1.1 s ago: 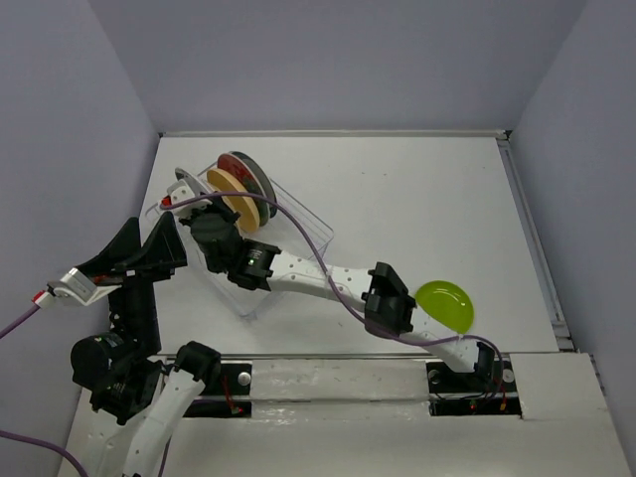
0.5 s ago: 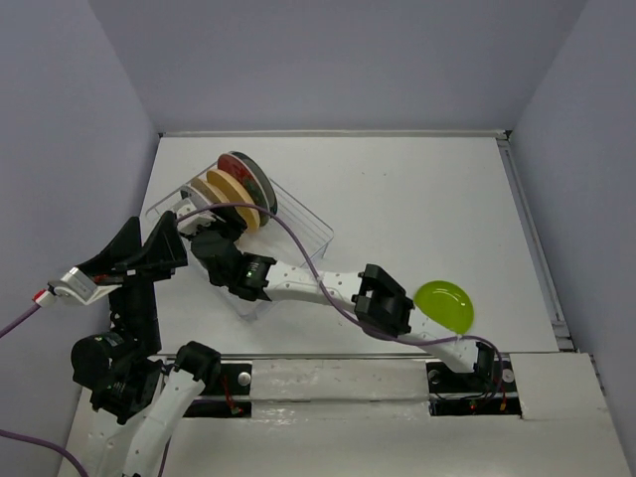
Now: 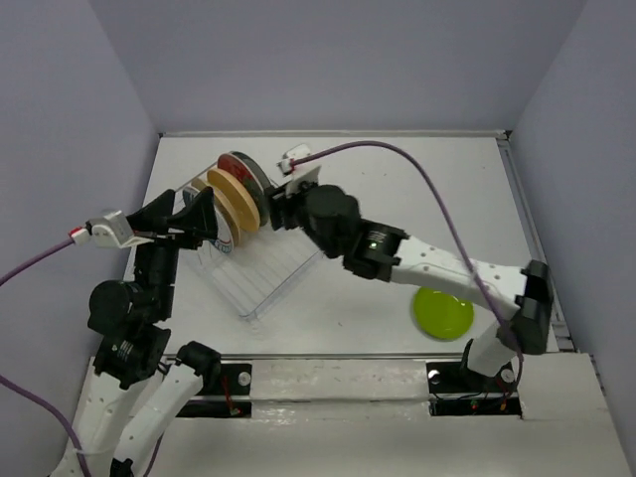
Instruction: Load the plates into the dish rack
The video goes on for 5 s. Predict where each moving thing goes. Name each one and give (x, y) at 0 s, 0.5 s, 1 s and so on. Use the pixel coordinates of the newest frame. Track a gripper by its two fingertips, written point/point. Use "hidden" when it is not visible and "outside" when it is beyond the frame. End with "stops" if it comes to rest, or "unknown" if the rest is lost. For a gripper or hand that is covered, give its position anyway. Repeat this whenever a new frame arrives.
lime green plate: (443, 309) (443, 309) (443, 309) (441, 309) (409, 301) (376, 248) (331, 234) (258, 221) (194, 213) (195, 221) (198, 234)
left gripper: (171, 190)/(210, 187) (347, 211)/(376, 240) (429, 259)/(422, 282) (424, 283)/(415, 296) (393, 273)/(385, 285) (348, 224)/(353, 230) (304, 204)/(314, 208) (215, 188)/(244, 186) (117, 200)/(158, 192) (127, 202)/(168, 195) (132, 200)/(175, 193)
right gripper: (275, 228)/(268, 190) (410, 229)/(404, 198) (462, 240)/(455, 202) (457, 246)/(444, 208) (437, 239)/(425, 211) (403, 252)/(378, 233) (350, 238)/(345, 233) (272, 222)/(270, 218) (194, 214)/(199, 209) (193, 224)/(199, 219) (195, 237)/(202, 231)

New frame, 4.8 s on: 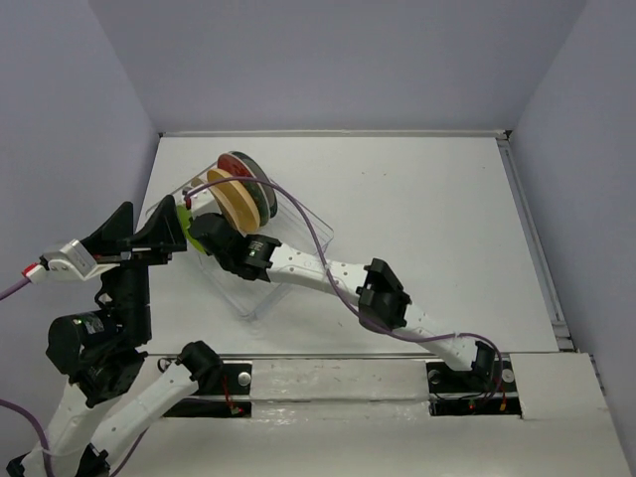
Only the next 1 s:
left gripper: (128, 203)/(170, 196) (149, 196)/(191, 190) (216, 182)/(257, 181)
right gripper: (192, 231)/(198, 226) (218, 238)/(230, 231) (323, 221)/(356, 213)

